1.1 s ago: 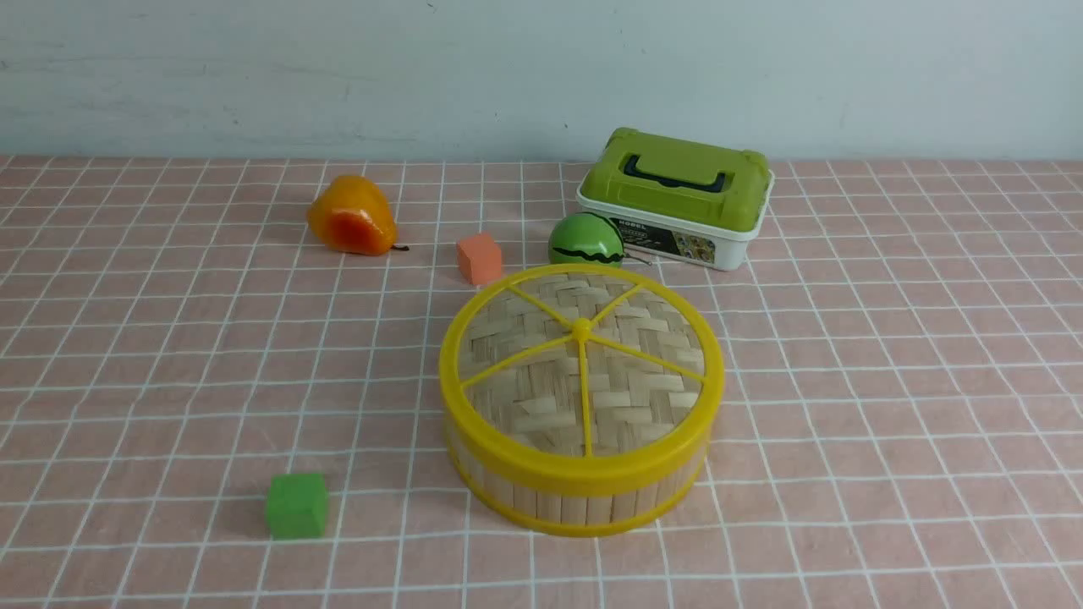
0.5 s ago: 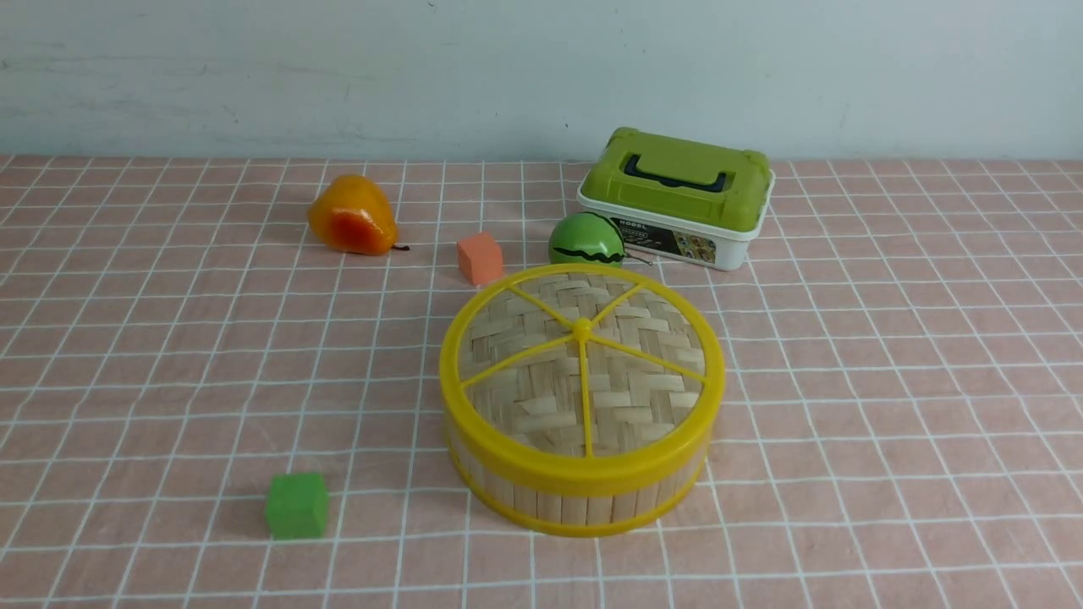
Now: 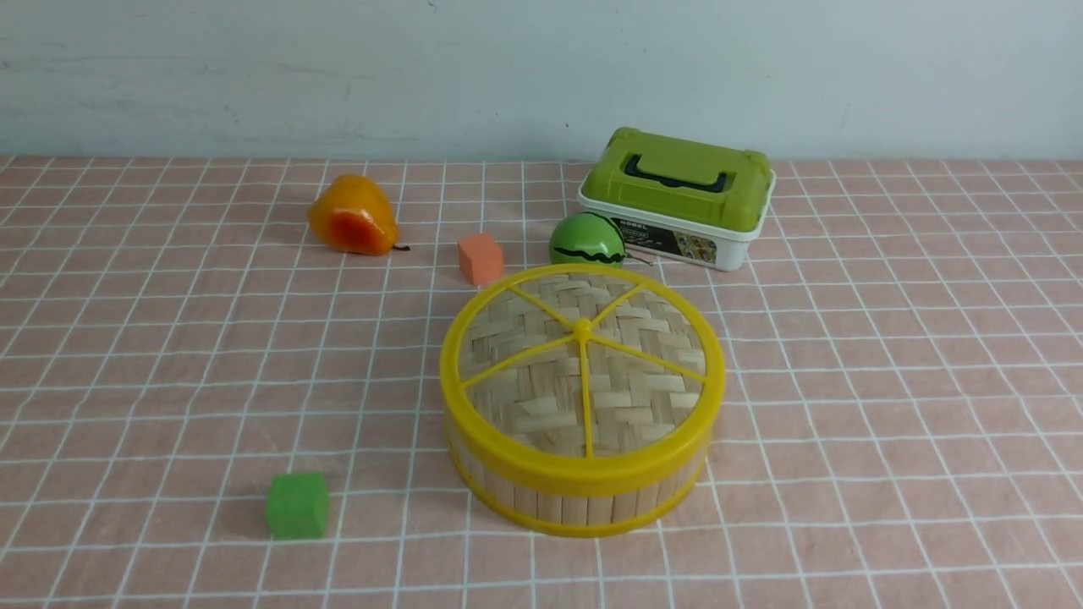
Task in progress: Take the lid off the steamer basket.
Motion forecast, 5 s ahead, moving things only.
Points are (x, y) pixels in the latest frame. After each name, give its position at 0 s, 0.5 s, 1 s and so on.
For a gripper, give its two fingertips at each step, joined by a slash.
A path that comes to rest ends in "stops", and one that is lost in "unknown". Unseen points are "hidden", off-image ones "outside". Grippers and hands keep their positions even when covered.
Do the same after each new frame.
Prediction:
yellow-rimmed woven steamer lid: (582, 372) (582, 372) (582, 372) (582, 372) (582, 372) (582, 372) (582, 372) (601, 352) (781, 324) (920, 343) (868, 407)
robot's right gripper: outside outside outside outside (789, 348)/(797, 339) (593, 331)/(641, 297) (565, 321)/(602, 296) (574, 334)/(583, 328) (804, 95)/(817, 89) (895, 362)/(907, 359) (838, 384)/(863, 381)

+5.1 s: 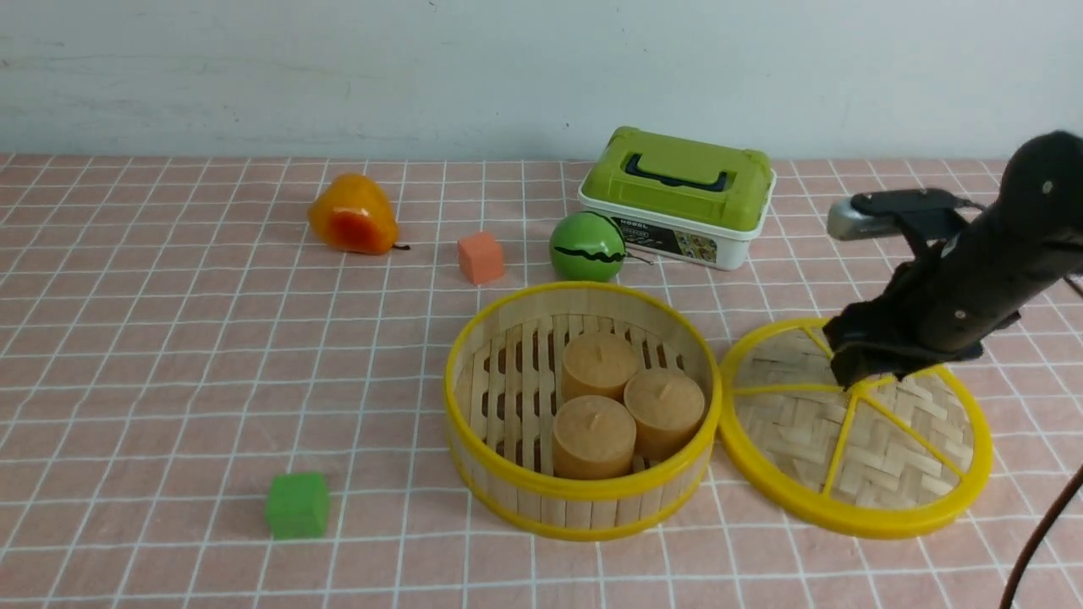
robot's right gripper: (838, 374)/(885, 367) outside outside outside outside outside outside outside stops

